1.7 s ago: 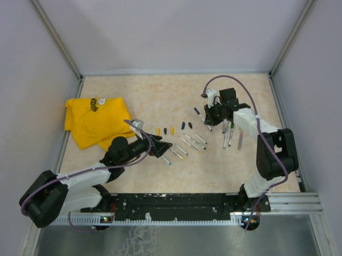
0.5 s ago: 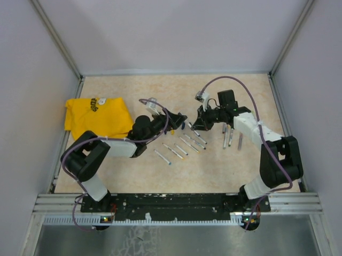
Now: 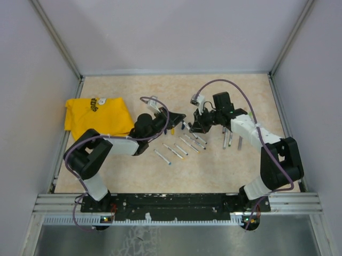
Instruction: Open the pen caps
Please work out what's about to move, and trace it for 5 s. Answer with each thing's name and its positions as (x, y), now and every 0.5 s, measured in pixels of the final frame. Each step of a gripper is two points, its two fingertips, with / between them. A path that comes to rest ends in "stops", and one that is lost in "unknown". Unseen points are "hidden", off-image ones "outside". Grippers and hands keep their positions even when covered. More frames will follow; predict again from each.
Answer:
white pen with dark blue end: (189, 129) (189, 132) (189, 133) (189, 131) (188, 131) (187, 132) (190, 130) (199, 125) (203, 125) (204, 128) (205, 131)
dark blue pen cap: (181, 120) (181, 123) (181, 123) (180, 120) (180, 121) hidden hidden (142, 116) (144, 124) (146, 125) (147, 127)
robot's left gripper: (184, 115)/(184, 115) (184, 122)/(185, 122) (185, 121)/(186, 121) (184, 122)/(186, 122) (184, 121)/(185, 121) (174, 109)/(175, 109) (150, 99)/(150, 99) (148, 119)/(148, 119) (149, 126)/(150, 126) (151, 127)/(152, 127) (153, 128)/(153, 128)
robot's right gripper: (190, 130)/(190, 130) (186, 135)/(190, 129) (184, 138)/(184, 137) (184, 134)/(185, 133) (184, 135)/(185, 134) (182, 131)/(183, 130) (184, 135)/(185, 135) (197, 127)/(197, 126) (202, 128)/(203, 127) (203, 131)/(203, 130) (205, 134)/(206, 133)

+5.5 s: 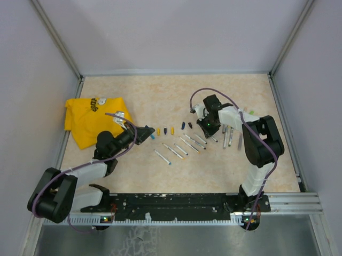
dark blue pen cap: (147, 127) (149, 129) (152, 129) (167, 129) hidden hidden hidden (195, 121) stops
robot's left gripper: (153, 129)/(154, 129) (155, 130)/(155, 130) (158, 131)/(158, 131) (171, 132)/(172, 132) (191, 119)/(191, 119) (194, 117)/(195, 117) (190, 121)/(194, 120) (190, 118)/(194, 118) (165, 112)/(179, 117) (144, 125)/(160, 132) (144, 128)/(159, 136)
robot's right gripper: (207, 137)/(208, 136) (206, 138)/(208, 136) (205, 133)/(209, 129) (208, 123)/(212, 120) (213, 118)/(218, 115) (216, 115)/(221, 112) (216, 115)/(221, 112) (216, 115)/(221, 112) (215, 116)/(220, 113) (215, 117)/(220, 114) (220, 122)/(225, 120)

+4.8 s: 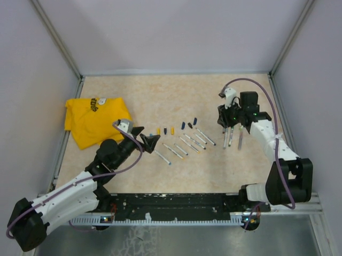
robot's right gripper: (219, 122)/(224, 119) (220, 125)/(225, 123) (219, 125)/(224, 124) (223, 121)/(227, 120) (224, 122)/(226, 122) (222, 124)/(225, 123) (221, 125)/(223, 124) (219, 125)/(221, 125) stops

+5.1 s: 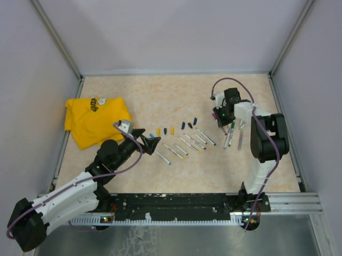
white pen with magenta end: (220, 125) (220, 125) (218, 125) (215, 126) (215, 126) (215, 126) (214, 125) (214, 124) (211, 123) (209, 122) (206, 121)
magenta pen cap: (214, 116) (214, 116) (212, 117) (209, 118) (209, 118) (208, 118) (208, 116) (207, 115) (204, 113) (201, 112) (199, 112)
robot's left gripper: (145, 129)/(160, 137) (146, 130)/(160, 137) (146, 130)/(160, 137) (147, 130)/(161, 137) (150, 130)/(163, 138) (152, 131)/(164, 139) (154, 133)/(166, 140) (156, 134)/(167, 141) (158, 134)/(168, 141) stops
robot's right gripper: (219, 126)/(221, 125) (218, 126)/(221, 125) (218, 126)/(219, 126) (215, 127)/(216, 126) (215, 127)/(216, 127) (215, 128)/(216, 127) (215, 126)/(216, 125) (214, 125)/(214, 124) (211, 122)/(212, 121) (207, 122)/(208, 121) (206, 122)/(207, 122)

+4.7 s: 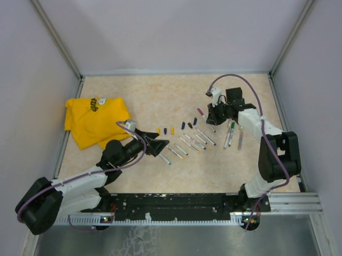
white pen with magenta end: (207, 121) (205, 122) (203, 123) (199, 123) (196, 124) (194, 125) (193, 127) (192, 128) (192, 129) (198, 128) (208, 127)
magenta pen cap: (200, 111) (198, 112) (195, 113) (191, 114) (188, 115) (186, 115) (184, 118) (183, 118) (182, 117) (170, 117) (154, 116)
robot's left gripper: (159, 134)/(168, 140) (159, 134)/(169, 140) (160, 133)/(169, 139) (163, 131)/(172, 137) (167, 127)/(175, 131) (173, 119)/(181, 119) (180, 115)/(186, 114) (187, 116)/(187, 116) (186, 117)/(186, 117) (173, 105)/(173, 105) (150, 96)/(150, 96)
robot's right gripper: (207, 122)/(208, 121) (205, 123)/(206, 122) (202, 124)/(203, 123) (199, 123)/(199, 123) (195, 125)/(196, 124) (194, 126)/(194, 125) (192, 127)/(193, 126) (192, 127)/(192, 127) (189, 130)/(192, 126) (186, 128)/(187, 128) (199, 125)/(199, 125)

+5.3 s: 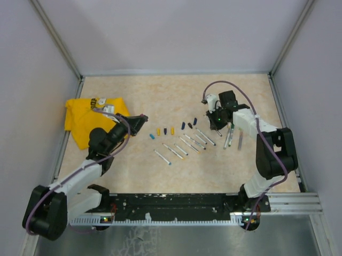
white pen with magenta end: (214, 126) (214, 130) (213, 133) stops
magenta pen cap: (143, 116) (145, 123) (147, 128) (158, 134) (169, 139) (182, 139) (193, 139) (194, 139) hidden hidden hidden
robot's left gripper: (146, 116)/(146, 116) (147, 125)/(147, 125) (149, 128)/(149, 128) (155, 132)/(155, 132) (169, 139)/(169, 139) (185, 140)/(185, 140) (195, 140)/(195, 140) (196, 140)/(196, 140) (200, 132)/(200, 132) (204, 121)/(204, 121) (200, 118)/(202, 118)
robot's right gripper: (212, 127)/(213, 127) (212, 135)/(212, 134) (211, 136)/(213, 135) (211, 136)/(214, 134) (210, 133)/(213, 131) (210, 128)/(214, 125) (211, 127)/(215, 124) (211, 127)/(215, 124) (214, 125)/(218, 122) (219, 121)/(223, 119) (220, 120)/(224, 118)

